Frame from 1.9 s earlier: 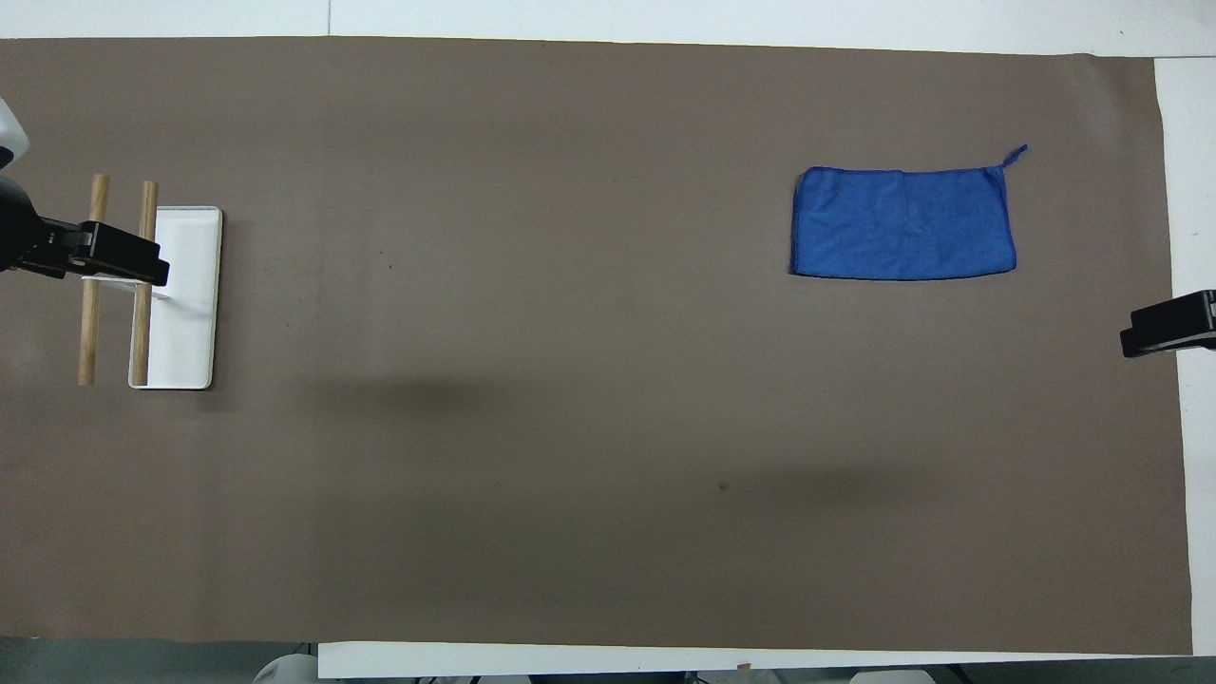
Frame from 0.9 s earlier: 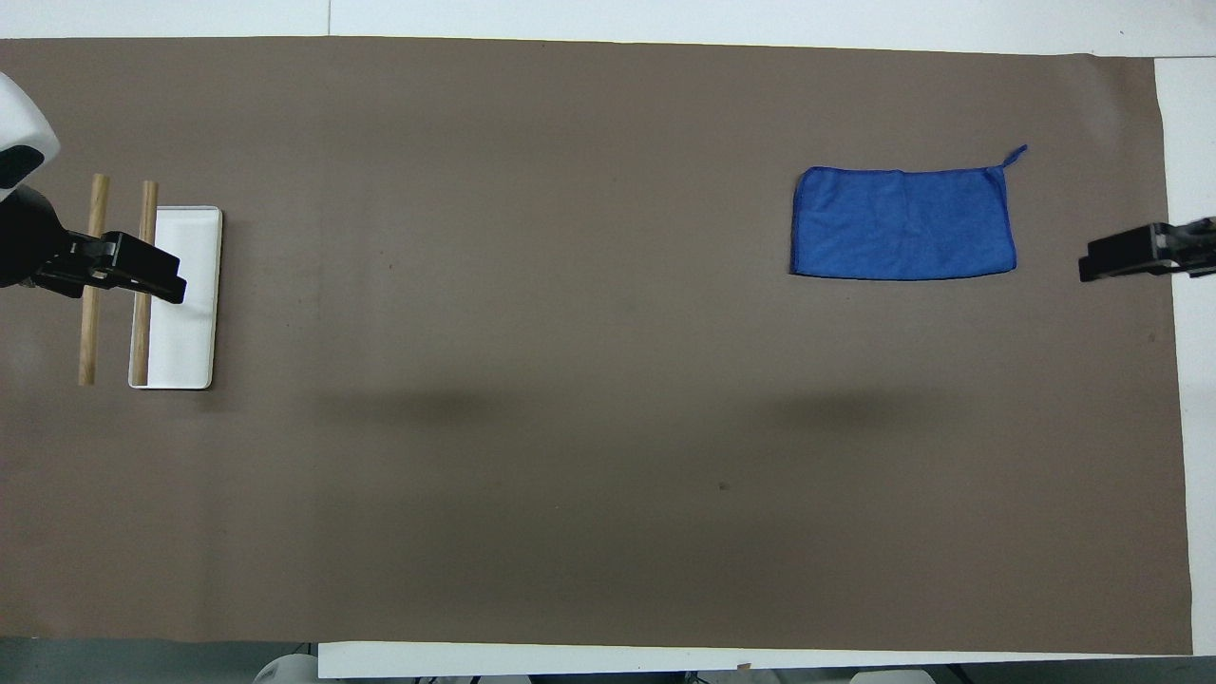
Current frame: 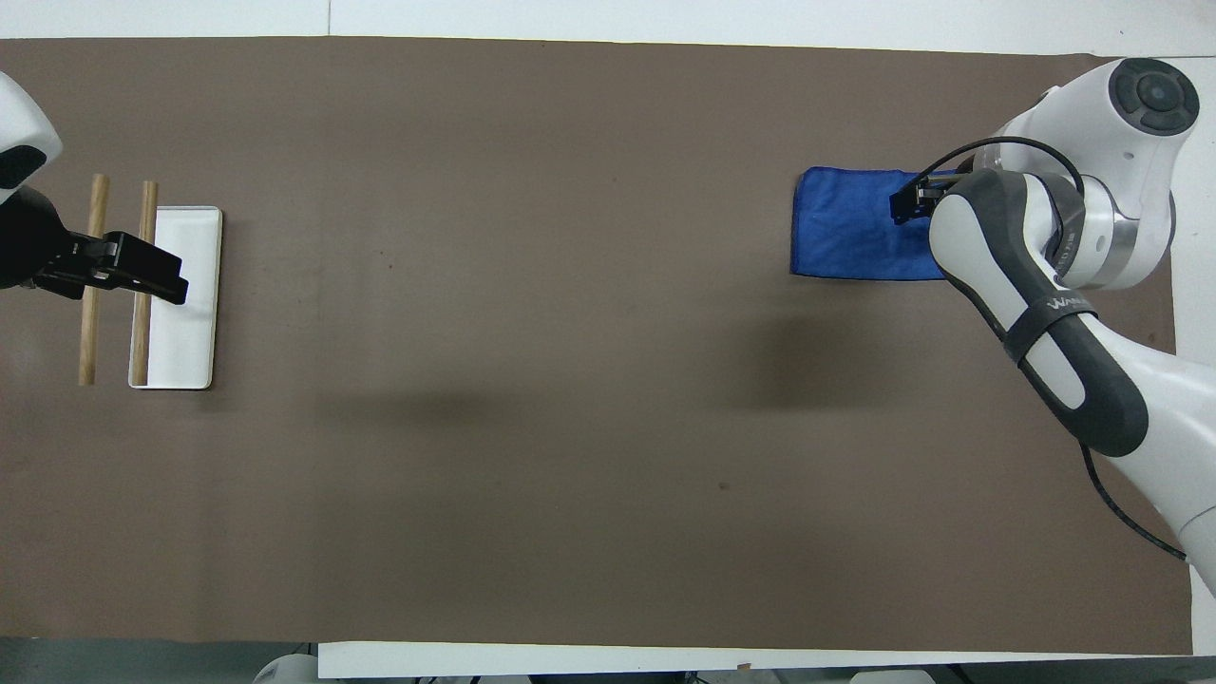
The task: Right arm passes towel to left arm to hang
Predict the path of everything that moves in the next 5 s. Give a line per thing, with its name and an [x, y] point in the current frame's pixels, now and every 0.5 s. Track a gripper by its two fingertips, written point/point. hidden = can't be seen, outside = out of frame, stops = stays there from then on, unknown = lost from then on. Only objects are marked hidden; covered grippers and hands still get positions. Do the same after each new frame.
blue towel: [904, 224] [904, 224] [904, 224] [903, 226] [886, 227] [838, 205] [775, 185] [660, 190] [565, 206] [542, 213] [540, 212]
robot's left gripper: [175, 291]/[78, 288] [177, 294]/[80, 290] [180, 295]/[83, 291] [180, 296]/[83, 291] [180, 296]/[83, 291] [180, 295]/[83, 291] [181, 278]/[84, 277] [323, 246]/[247, 292] [438, 182]/[419, 272] [462, 152]/[458, 238] [512, 164]/[512, 241]
robot's right gripper: [964, 218]/[899, 219] [951, 219]/[891, 221] [943, 227]/[891, 231] [939, 233]/[898, 236] [916, 236]/[913, 236] [868, 198]/[865, 197] [795, 167]/[793, 163] [703, 159]/[702, 154] [599, 179]/[599, 174] [576, 193]/[576, 188] [567, 191]/[567, 186]

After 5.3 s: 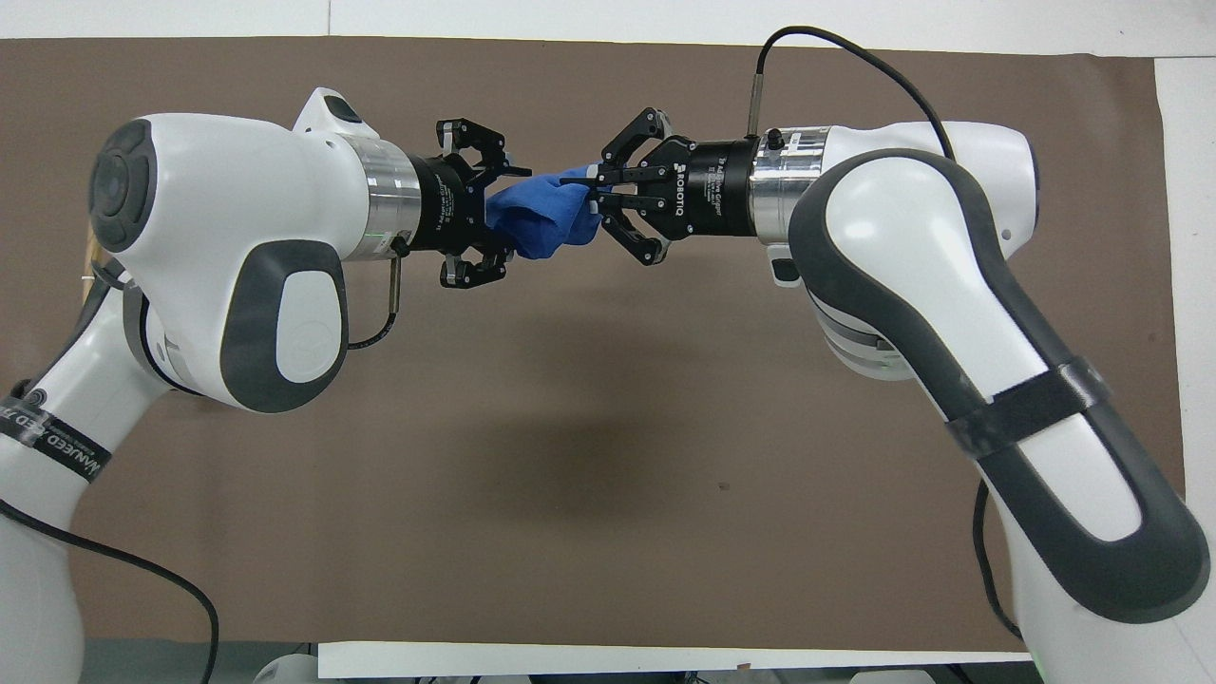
blue towel: [541, 213] [539, 213] [538, 211] [536, 211] [538, 209] [538, 209] [542, 212] [543, 220] [472, 211] [395, 233] [178, 313]
robot's left gripper: [521, 172]/[521, 240] [515, 172]/[516, 229] [504, 169]/[504, 218] [484, 158]/[484, 207] [490, 165]/[490, 205] [496, 181]/[496, 196] [497, 189]/[497, 192] [496, 188]/[496, 191] [459, 170]/[460, 173] [351, 195]/[352, 197] [98, 266]/[98, 269]
robot's right gripper: [566, 192]/[566, 187] [566, 192]/[566, 187] [566, 192]/[566, 187] [567, 191]/[567, 185] [568, 189]/[568, 183] [568, 188]/[568, 183] [568, 190]/[568, 181] [613, 236]/[594, 172] [824, 211]/[762, 171] [1125, 212]/[1031, 194] outside/[1168, 269]

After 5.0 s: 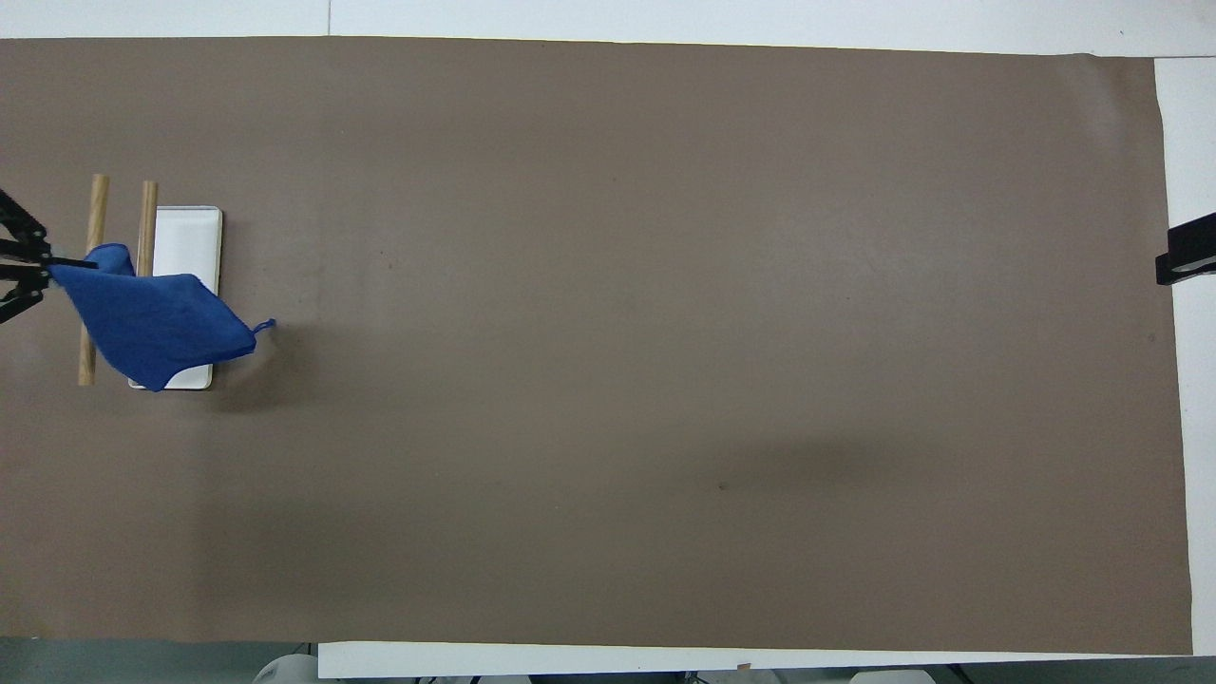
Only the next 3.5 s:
blue towel: [156, 321] [112, 312] [110, 298] [121, 300] [139, 298] stops
robot's left gripper: [76, 269]/[76, 272] outside outside outside outside [67, 221]/outside [154, 235]/[55, 238] [144, 231]/[41, 233]
robot's right gripper: outside/[1167, 271] outside/[1140, 271] outside/[1136, 270] outside/[1134, 270] outside/[1132, 270] outside/[1131, 270] outside/[1124, 283] outside/[1134, 288]

